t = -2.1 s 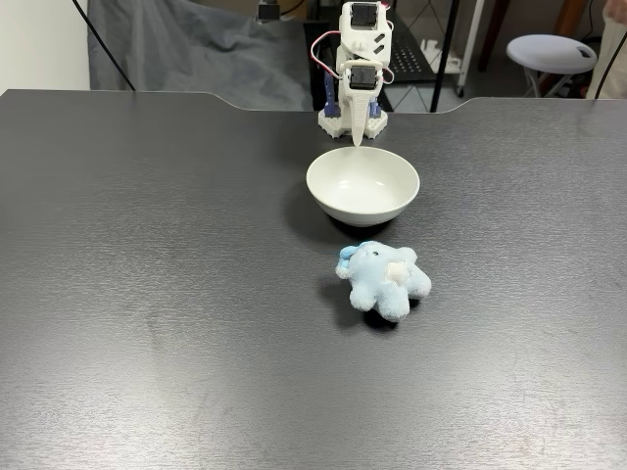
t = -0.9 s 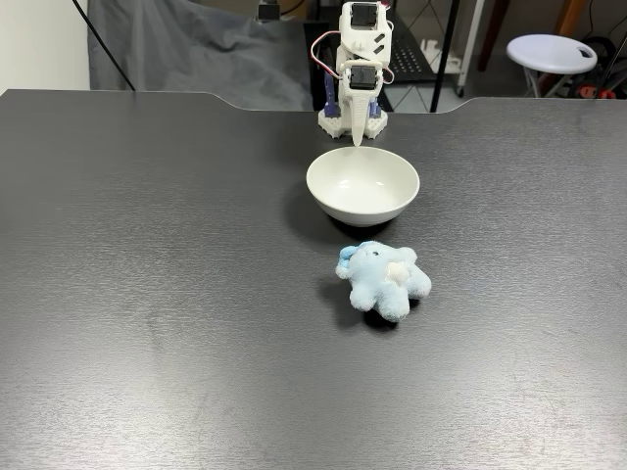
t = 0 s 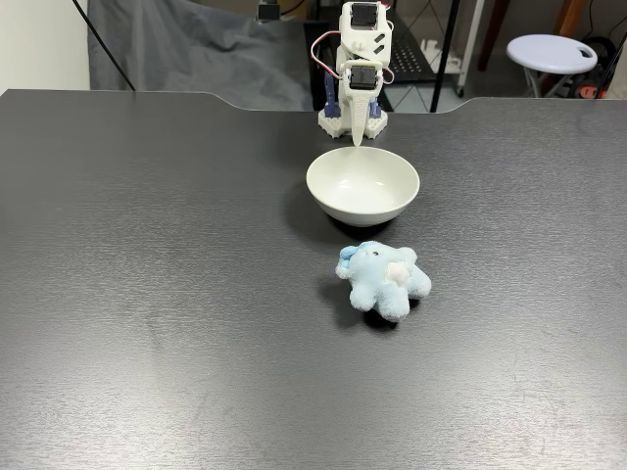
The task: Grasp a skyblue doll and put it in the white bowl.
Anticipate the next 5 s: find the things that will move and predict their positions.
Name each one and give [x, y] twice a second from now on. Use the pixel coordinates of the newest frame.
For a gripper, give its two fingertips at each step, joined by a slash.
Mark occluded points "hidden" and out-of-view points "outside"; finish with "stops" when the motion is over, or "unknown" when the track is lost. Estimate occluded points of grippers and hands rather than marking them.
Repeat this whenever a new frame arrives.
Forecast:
gripper: [357, 147]/[357, 147] [357, 146]/[357, 146] [359, 136]/[359, 136] [368, 58]/[368, 57] [363, 43]/[363, 43] [355, 161]/[355, 160] [353, 224]/[355, 226] [355, 229]/[372, 228] [356, 228]/[378, 229] [375, 215]/[399, 222] [373, 208]/[418, 219]

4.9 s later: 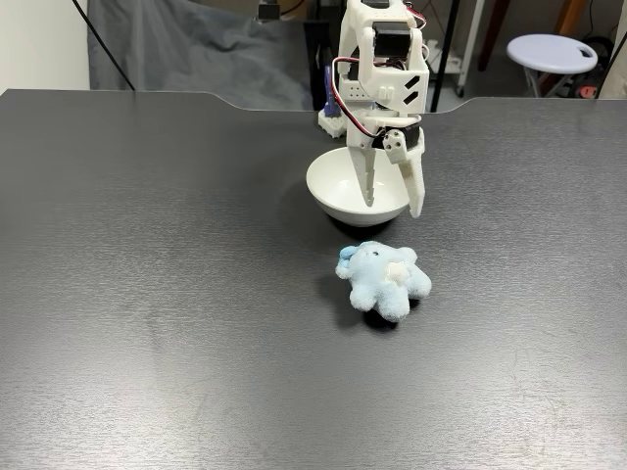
sky-blue plush doll: [383, 279] [383, 279] [383, 279] [383, 279] [383, 279] [383, 278] [377, 275] [359, 274] [346, 232] [338, 163] [349, 148]
gripper: [374, 209]/[409, 217] [375, 203]/[443, 218] [365, 231]/[433, 245] [358, 245]/[422, 263] [358, 254]/[420, 275] [358, 265]/[422, 283] [358, 272]/[421, 291] [345, 281]/[363, 286] [325, 254]/[336, 255] [334, 154]/[339, 155] [351, 139]/[357, 144]

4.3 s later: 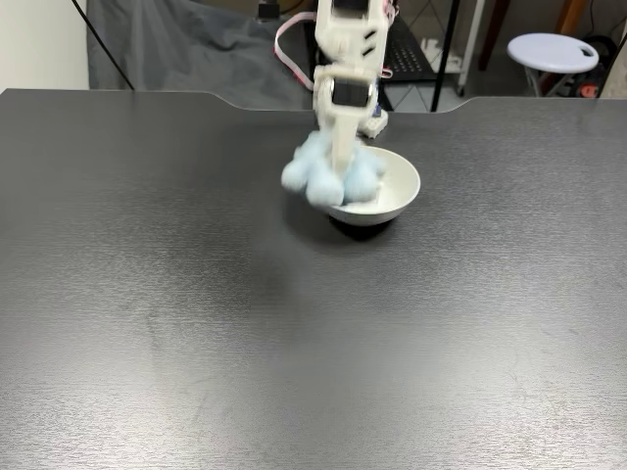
sky-blue plush doll: [333, 169] [345, 154] [356, 139] [367, 128] [364, 176] [363, 188] stops
gripper: [330, 179]/[336, 182] [343, 140]/[349, 144] [359, 137]/[366, 143] [360, 136]/[371, 144] [361, 133]/[379, 147] [366, 67]/[388, 44] outside [366, 41]/[366, 41] [369, 32]/[369, 32] [367, 67]/[367, 66] [357, 92]/[356, 92]

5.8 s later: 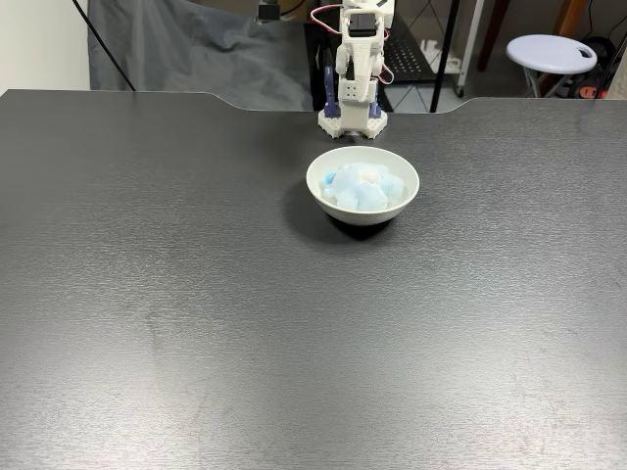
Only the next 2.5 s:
gripper: [361, 103]/[361, 103] [359, 132]/[359, 132] [358, 146]/[358, 146] stops

